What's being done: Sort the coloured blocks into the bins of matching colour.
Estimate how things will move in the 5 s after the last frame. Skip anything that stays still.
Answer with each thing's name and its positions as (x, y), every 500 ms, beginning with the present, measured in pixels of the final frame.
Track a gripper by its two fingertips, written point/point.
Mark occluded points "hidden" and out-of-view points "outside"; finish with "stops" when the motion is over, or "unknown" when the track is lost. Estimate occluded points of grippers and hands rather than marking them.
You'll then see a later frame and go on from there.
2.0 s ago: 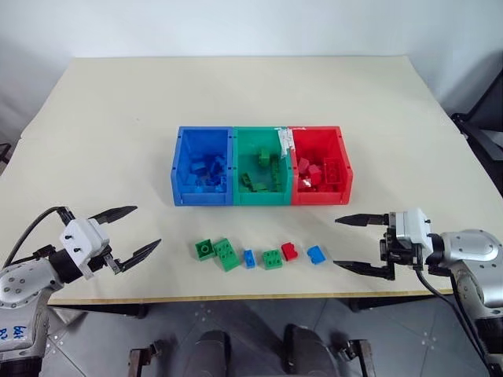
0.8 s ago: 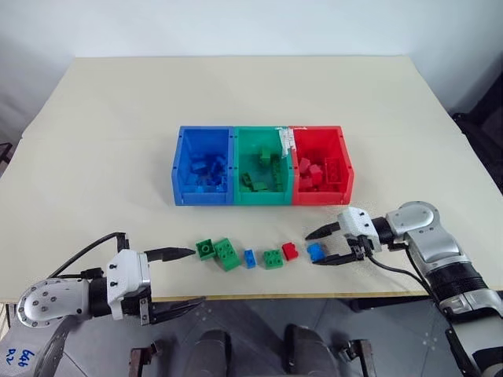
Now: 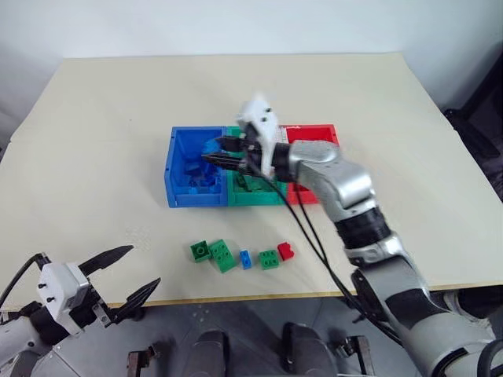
blue square brick: (211, 148) (196, 170) (197, 171) (198, 172) (198, 172) (195, 173) (195, 172) (190, 174) stops
red brick: (285, 251) (284, 251) (285, 251) (286, 251) (287, 231) (297, 165) (306, 170) (300, 170) (303, 170) (305, 170) hidden
green square brick: (269, 259) (267, 260) (268, 260) (269, 259) (268, 259) (266, 259) (266, 260) (262, 258) (264, 258) (261, 235) (248, 146)
left gripper: (134, 247)/(161, 278) (140, 242)/(167, 273) (159, 241)/(180, 276) (179, 241)/(193, 279) (188, 238)/(201, 279) (188, 221)/(203, 261) (193, 219)/(206, 260) (212, 228)/(221, 270) (192, 240)/(204, 280) (174, 245)/(190, 284) (153, 238)/(176, 273)
right gripper: (215, 139)/(201, 156) (211, 139)/(196, 170) (237, 179)/(231, 209) (262, 218)/(266, 248) (278, 225)/(281, 242) (300, 146)/(291, 167) (319, 135)/(301, 163) (333, 217)/(336, 254) (291, 237)/(293, 263) (263, 227)/(263, 245) (260, 144)/(252, 165)

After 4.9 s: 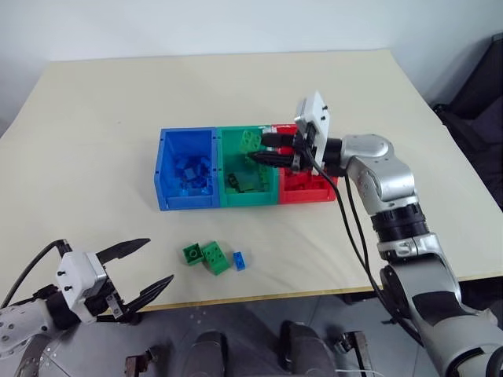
blue square brick: (189, 174) (193, 173) (188, 175) (192, 174) (196, 173) (200, 172) (196, 172) (193, 173) (201, 172) stops
green square brick: (250, 142) (239, 162) (233, 162) (236, 162) (241, 161) (244, 161) (239, 161) (234, 162) (242, 162) stops
narrow blue brick: (239, 261) (242, 261) (237, 261) (240, 260) (244, 258) (249, 245) (225, 207) (201, 170) (209, 168) stops
left gripper: (151, 240)/(174, 275) (160, 230)/(182, 265) (196, 222)/(209, 263) (212, 234)/(222, 267) (229, 242)/(239, 265) (245, 237)/(255, 254) (204, 196)/(222, 219) (163, 156)/(188, 183) (163, 208)/(173, 248) (203, 238)/(192, 279) (223, 252)/(210, 276)
right gripper: (256, 138)/(247, 155) (277, 168)/(275, 205) (313, 203)/(315, 241) (321, 217)/(325, 257) (328, 225)/(333, 269) (332, 231)/(336, 276) (325, 214)/(323, 260) (317, 198)/(309, 243) (319, 217)/(320, 262) (330, 235)/(333, 280) (334, 239)/(336, 284)

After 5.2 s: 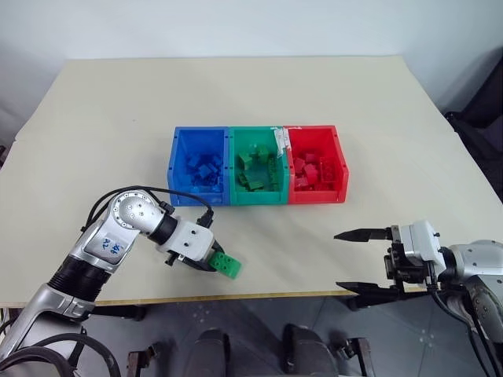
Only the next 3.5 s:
long green brick: (225, 265) (259, 185) (248, 169) stops
dark green square brick: hidden (194, 251) (189, 253) (189, 253) (191, 252) (193, 246) (221, 207) (249, 169)
left gripper: (225, 254)/(216, 270) (248, 177)/(251, 199) (254, 130)/(270, 162) (171, 170)/(191, 205) (138, 233)/(155, 267) (196, 234)/(207, 266) (220, 187)/(233, 220) (243, 141)/(260, 174)
right gripper: (333, 237)/(335, 283) (354, 197)/(336, 236) (372, 192)/(346, 226) (322, 205)/(317, 246) (298, 221)/(305, 264) (311, 224)/(314, 265) (332, 209)/(321, 245) (353, 194)/(329, 226)

